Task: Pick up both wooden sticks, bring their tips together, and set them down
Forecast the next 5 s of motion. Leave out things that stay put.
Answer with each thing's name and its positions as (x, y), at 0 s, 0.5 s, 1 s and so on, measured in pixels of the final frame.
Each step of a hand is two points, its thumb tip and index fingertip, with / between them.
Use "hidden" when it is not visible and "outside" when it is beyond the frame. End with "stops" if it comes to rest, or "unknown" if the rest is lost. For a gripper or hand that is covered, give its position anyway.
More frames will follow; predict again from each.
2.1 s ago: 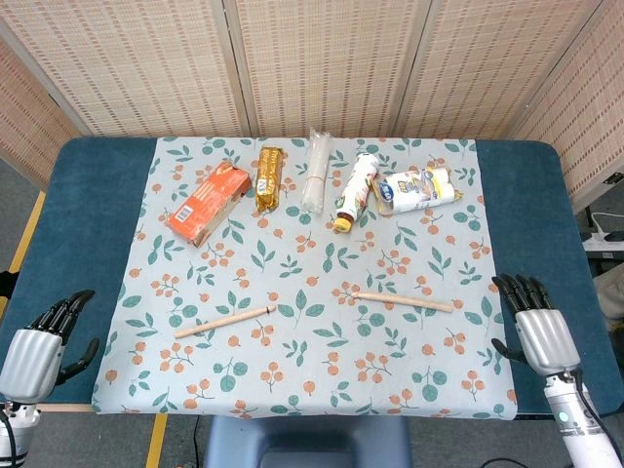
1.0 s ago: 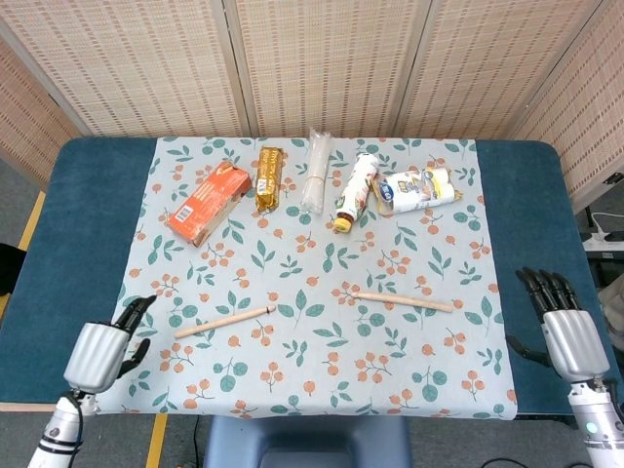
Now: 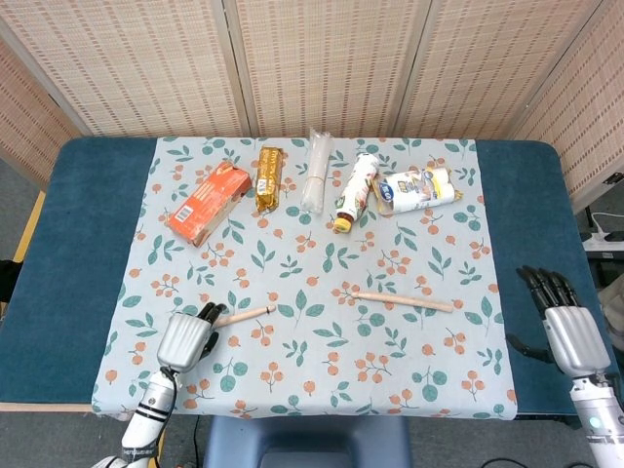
wooden stick: (225, 322) (225, 322) (225, 320) (224, 319) (224, 320) (224, 315) (202, 286) (166, 273) (154, 270) (148, 271) (143, 271)
left robot hand: (216, 334)/(225, 307) (213, 330)/(220, 300) (208, 328)/(214, 305) (208, 328)/(211, 310) (211, 330)/(210, 312) (208, 327)/(208, 310) (182, 301)/(180, 287) (147, 290)/(144, 275) (135, 289)/(133, 275) (131, 289)/(127, 276) (127, 291)/(124, 277)
right robot hand: (507, 336)/(517, 269) (505, 337)/(515, 271) (504, 337)/(513, 271) (504, 337)/(512, 271) (503, 337)/(511, 272) (501, 337)/(507, 272) (487, 327)/(484, 282) (456, 314)/(449, 274) (434, 311)/(427, 277) (425, 311)/(418, 284) (422, 308)/(417, 289)

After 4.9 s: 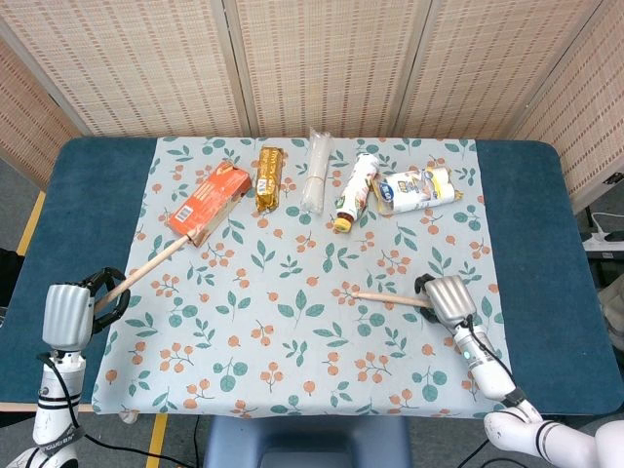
wooden stick: (143, 271) (142, 272) (144, 273) (142, 277) (138, 278) (140, 276) (164, 278) (213, 285) (242, 280) (252, 287) (269, 296)
wooden stick: (403, 301) (404, 305) (404, 305) (404, 305) (405, 305) (406, 297) (403, 279) (378, 254) (369, 231) (353, 251) (335, 278)
left robot hand: (128, 291)/(124, 277) (126, 292)/(123, 279) (129, 293)/(125, 280) (127, 293)/(124, 280) (123, 295)/(120, 282) (125, 292)/(122, 280) (147, 295)/(145, 282) (192, 301)/(190, 289) (222, 297)/(220, 286) (231, 304)/(229, 292) (247, 312)/(245, 300)
right robot hand: (421, 309)/(416, 289) (424, 304)/(419, 291) (426, 299)/(418, 286) (425, 311)/(416, 292) (423, 307)/(418, 292) (427, 304)/(424, 291) (426, 286)/(424, 272) (396, 263)/(395, 250) (386, 244)/(387, 232) (371, 262)/(371, 250) (356, 290)/(353, 278)

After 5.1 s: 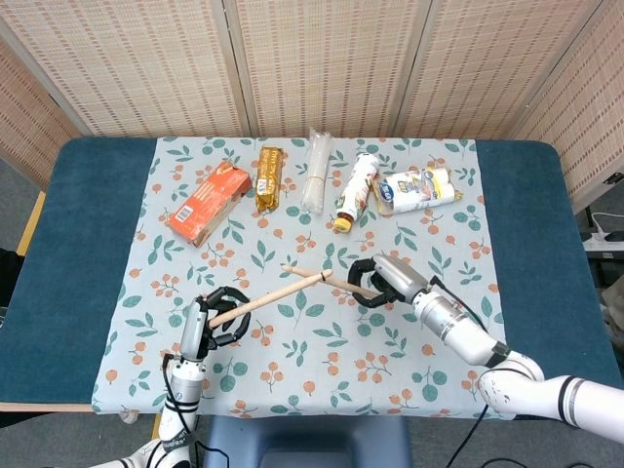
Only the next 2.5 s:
wooden stick: (271, 297) (275, 300) (260, 303) (234, 307) (238, 324) (239, 326)
wooden stick: (332, 282) (324, 295) (343, 291) (379, 276) (388, 290) (389, 291)
left robot hand: (249, 313)/(248, 301) (252, 315)/(251, 303) (239, 316)/(239, 303) (216, 319)/(217, 305) (216, 329)/(225, 296) (178, 333)/(188, 290)
right robot hand: (354, 293)/(351, 282) (349, 307)/(345, 295) (369, 301)/(366, 288) (402, 284)/(400, 271) (411, 299)/(402, 258) (444, 308)/(437, 253)

